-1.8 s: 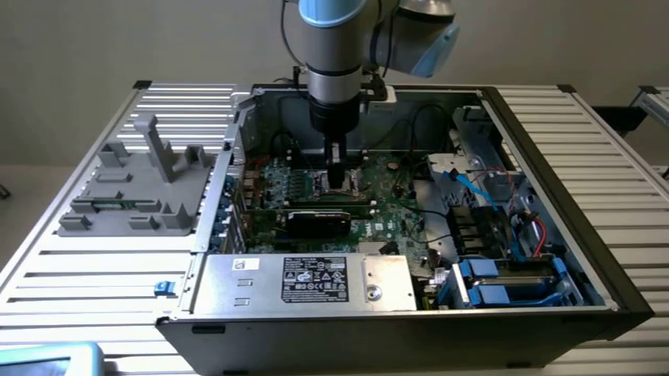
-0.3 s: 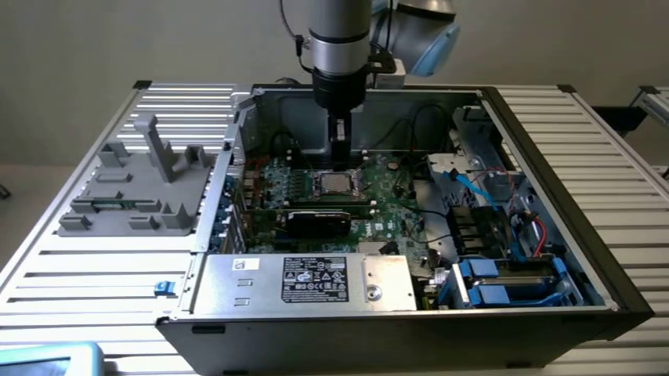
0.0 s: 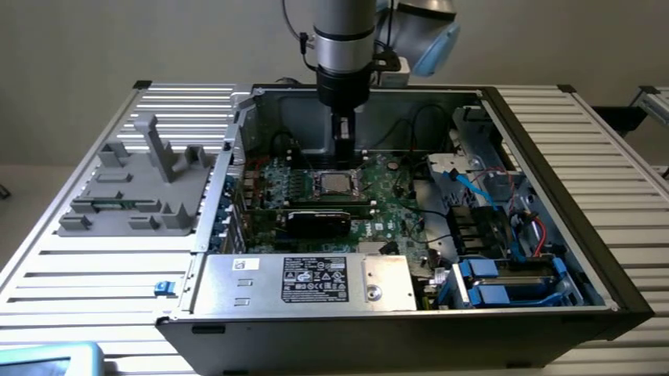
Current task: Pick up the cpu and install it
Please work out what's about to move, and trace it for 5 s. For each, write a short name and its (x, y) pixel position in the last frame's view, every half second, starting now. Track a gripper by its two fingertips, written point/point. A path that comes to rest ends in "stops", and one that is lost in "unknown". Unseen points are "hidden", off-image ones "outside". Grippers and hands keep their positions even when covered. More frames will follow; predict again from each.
gripper: (344, 167)/(343, 146) (349, 165)/(347, 144) (354, 164)/(352, 142) (357, 164)/(355, 142) (358, 164)/(356, 142) (358, 164)/(356, 142) (358, 164)/(356, 142) (358, 162)/(356, 146) (357, 159)/(356, 150) stops

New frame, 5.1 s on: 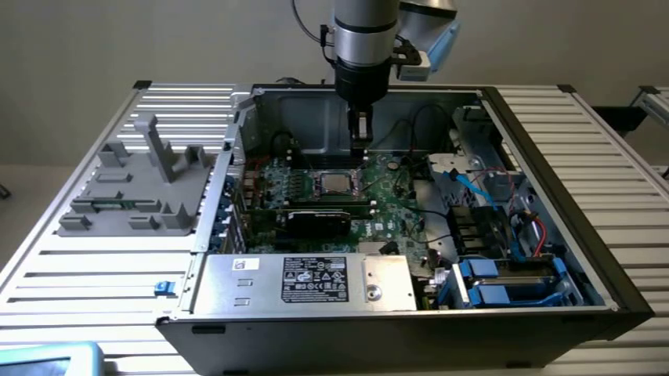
gripper: (357, 154)/(357, 154) (357, 154)/(357, 154) (357, 155)/(357, 155) (356, 158)/(356, 158) (353, 159)/(353, 159) (351, 163)/(351, 163) (349, 166)/(349, 166) (348, 170)/(348, 169) (347, 173)/(347, 173) (347, 177)/(347, 177) (347, 180)/(347, 180)

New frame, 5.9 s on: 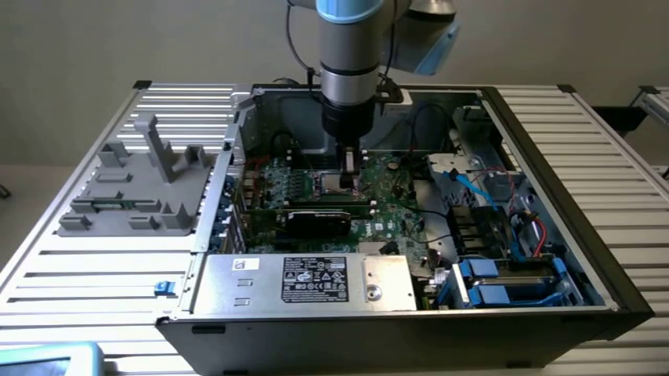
gripper: (346, 186)/(346, 185) (343, 188)/(343, 188) (342, 191)/(342, 191) (342, 194)/(342, 194) (342, 196)/(342, 196) (341, 195)/(341, 195) (340, 193)/(340, 193) (341, 190)/(341, 190) (341, 182)/(341, 182) (345, 173)/(345, 173) (351, 164)/(350, 164)

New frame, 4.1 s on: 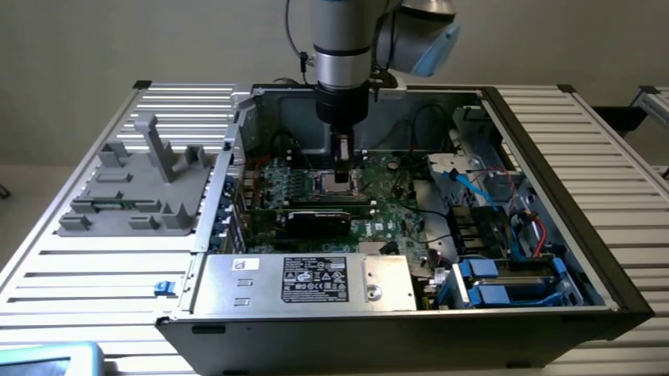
gripper: (341, 180)/(341, 180) (346, 172)/(346, 171) (352, 163)/(352, 163) (361, 162)/(361, 161) (370, 161)/(370, 161) (377, 161)/(377, 161) (389, 160)/(389, 160) (395, 160)/(395, 160) stops

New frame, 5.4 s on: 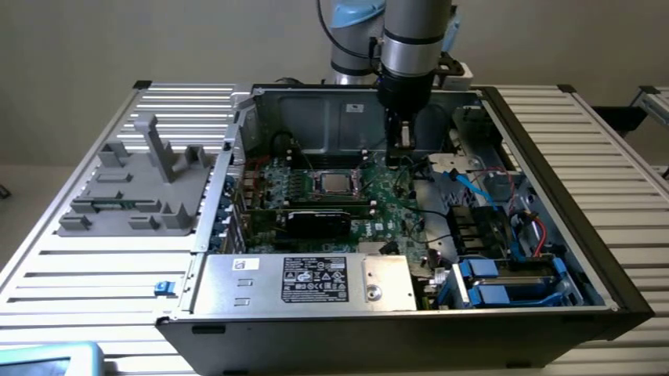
metal CPU socket retention frame: (369, 171) (365, 171) (360, 171) (356, 171) (351, 170) (345, 176) (338, 182) stops
gripper: (392, 163)/(392, 163) (387, 162)/(386, 162) (378, 159)/(378, 159) (369, 156)/(368, 156) (359, 155)/(359, 155) (347, 155)/(347, 155) (334, 156)/(334, 156) (328, 160)/(328, 160) (325, 165)/(325, 164) (323, 170)/(323, 170) (320, 175)/(320, 174)

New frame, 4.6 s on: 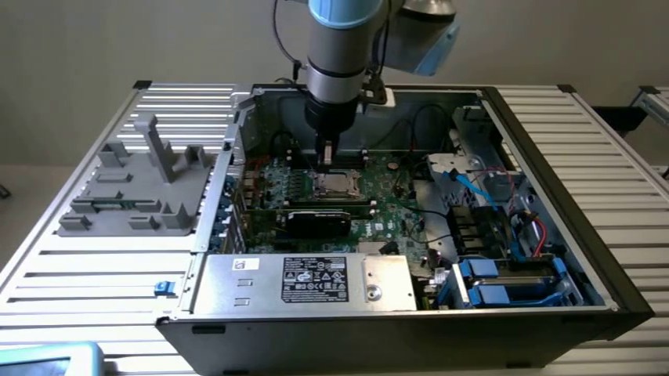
gripper: (322, 171)/(322, 171) (320, 175)/(320, 175) (318, 177)/(318, 177) (317, 179)/(317, 179) (317, 180)/(317, 180) (315, 181)/(315, 180) (315, 181)/(315, 181) (315, 182)/(315, 181) (314, 180)/(314, 180) (312, 171)/(312, 171) (309, 162)/(309, 162)

